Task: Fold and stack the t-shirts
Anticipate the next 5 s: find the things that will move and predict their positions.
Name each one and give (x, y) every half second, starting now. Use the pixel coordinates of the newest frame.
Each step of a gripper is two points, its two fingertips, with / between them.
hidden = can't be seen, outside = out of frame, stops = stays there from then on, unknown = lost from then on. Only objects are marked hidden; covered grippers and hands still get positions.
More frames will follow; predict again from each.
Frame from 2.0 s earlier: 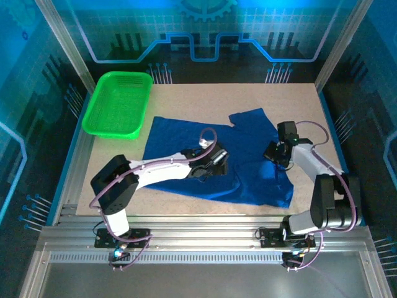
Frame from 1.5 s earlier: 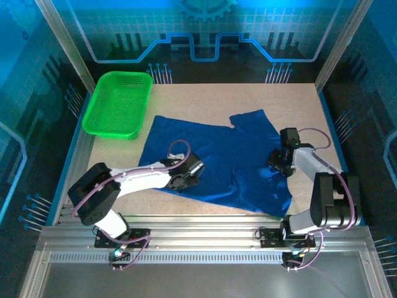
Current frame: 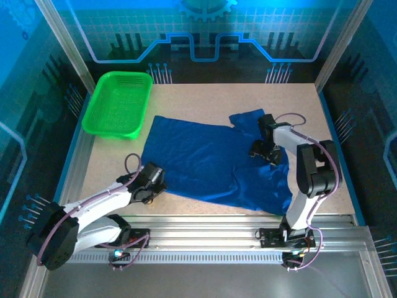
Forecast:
robot's left gripper: (151, 195)/(162, 187) (154, 205)/(166, 198) (164, 145)/(178, 138) (161, 119)/(175, 114) (155, 118)/(168, 112) (152, 120)/(164, 116) (153, 118)/(163, 116) (157, 118)/(158, 118) (158, 115)/(159, 115) (156, 115)/(156, 115) (153, 118)/(153, 118)
robot's right gripper: (255, 156)/(271, 162) (258, 145)/(274, 152) (257, 105)/(271, 112) (255, 108)/(267, 114) (254, 106)/(263, 110) (259, 110)/(259, 110) (257, 110)/(257, 110) (255, 111)/(255, 111) (259, 100)/(259, 100) (262, 104)/(262, 104) (266, 124)/(266, 124)

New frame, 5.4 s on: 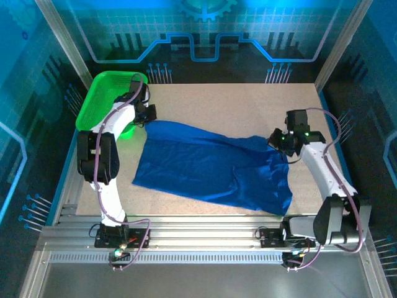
blue t-shirt: (213, 168) (213, 172) (213, 176) stops
robot's left gripper: (150, 118)/(150, 118) (146, 122)/(146, 122) (144, 138)/(144, 138) (137, 149)/(148, 147) (163, 133)/(179, 130) (170, 141)/(188, 140) (151, 149)/(171, 147) (148, 153)/(168, 151) stops
robot's right gripper: (272, 143)/(272, 143) (282, 158)/(282, 158) (282, 176)/(282, 176) (277, 181)/(284, 188) (259, 167)/(270, 174) (250, 161)/(257, 163) (251, 163)/(251, 163) (248, 163)/(256, 164) (251, 167)/(254, 168) (252, 163)/(252, 163) (234, 186)/(234, 186)

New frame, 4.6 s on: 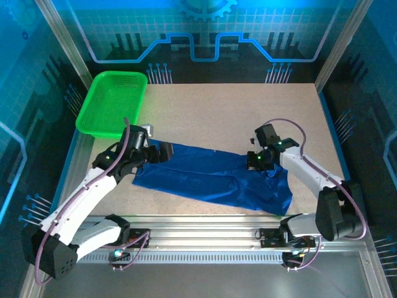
blue t-shirt: (214, 178) (214, 178) (214, 178) (214, 178) (206, 160) (207, 147) (221, 150) stops
robot's left gripper: (148, 151)/(168, 149) (151, 154)/(171, 151) (157, 150)/(177, 148) (166, 156)/(177, 154) (162, 161)/(170, 159) (180, 174)/(188, 172) (211, 189)/(221, 186) (181, 178)/(194, 173) (176, 194)/(188, 190) (181, 194)/(192, 190) (182, 195)/(191, 193)
robot's right gripper: (250, 166)/(250, 166) (230, 188)/(233, 188) (239, 176)/(251, 178) (251, 191)/(260, 194) (242, 159)/(251, 163) (236, 113)/(245, 119) (237, 89)/(245, 98) (237, 146)/(249, 153) (233, 204)/(246, 210) (233, 203)/(243, 208) (236, 205)/(242, 208)

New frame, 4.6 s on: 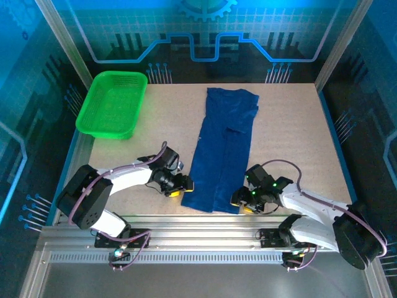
blue t-shirt: (223, 150) (223, 150) (223, 150) (223, 149) (223, 141) (224, 132) (224, 129) (224, 129) (224, 129) (224, 128) (226, 121)
robot's left gripper: (181, 194)/(192, 191) (182, 195)/(191, 193) (196, 204)/(200, 203) (193, 204)/(193, 204) (197, 178)/(197, 177) (202, 143)/(202, 143) (204, 129)/(204, 129) (203, 108)/(210, 101) (195, 116)/(198, 113) (206, 143)/(208, 142) (211, 123)/(214, 121)
robot's right gripper: (233, 203)/(243, 208) (237, 205)/(242, 208) (232, 204)/(234, 204) (228, 198)/(229, 198) (240, 180)/(240, 180) (250, 149)/(250, 149) (248, 135)/(248, 135) (246, 98)/(253, 106) (239, 131)/(239, 131) (231, 143)/(231, 143) (233, 120)/(235, 122)

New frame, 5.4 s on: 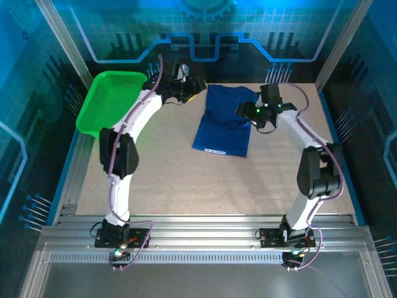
blue t-shirt: (226, 121) (226, 121) (226, 121) (227, 119) (230, 121) (216, 133) (207, 156) (205, 153) (203, 148) (202, 144) (203, 137)
robot's left gripper: (195, 95)/(205, 89) (185, 149)/(195, 144) (190, 149)/(199, 143) (199, 144)/(204, 141) (203, 138)/(203, 138) (198, 149)/(198, 149) (183, 182)/(183, 182) (179, 172)/(179, 171) (176, 150)/(177, 150) (180, 137)/(180, 137) (175, 128)/(181, 122)
robot's right gripper: (238, 114)/(248, 120) (235, 147)/(246, 154) (234, 149)/(245, 156) (236, 145)/(241, 149) (243, 148)/(243, 148) (245, 156)/(245, 156) (238, 182)/(238, 182) (233, 169)/(234, 169) (229, 146)/(229, 146) (229, 136)/(229, 136) (222, 117)/(228, 122)

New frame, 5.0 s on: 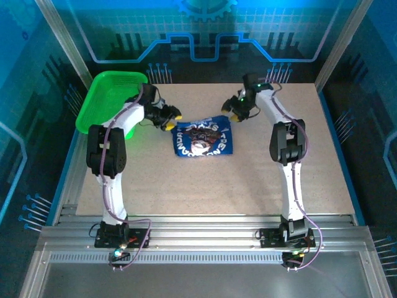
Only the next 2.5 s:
robot's left gripper: (174, 125)/(180, 118) (155, 112)/(166, 101) (144, 154)/(160, 146) (126, 158)/(146, 151) (124, 150)/(145, 147) (125, 142)/(146, 140)
robot's right gripper: (223, 112)/(230, 118) (231, 110)/(248, 119) (246, 159)/(264, 164) (268, 165)/(290, 170) (271, 148)/(293, 152) (261, 140)/(283, 140)

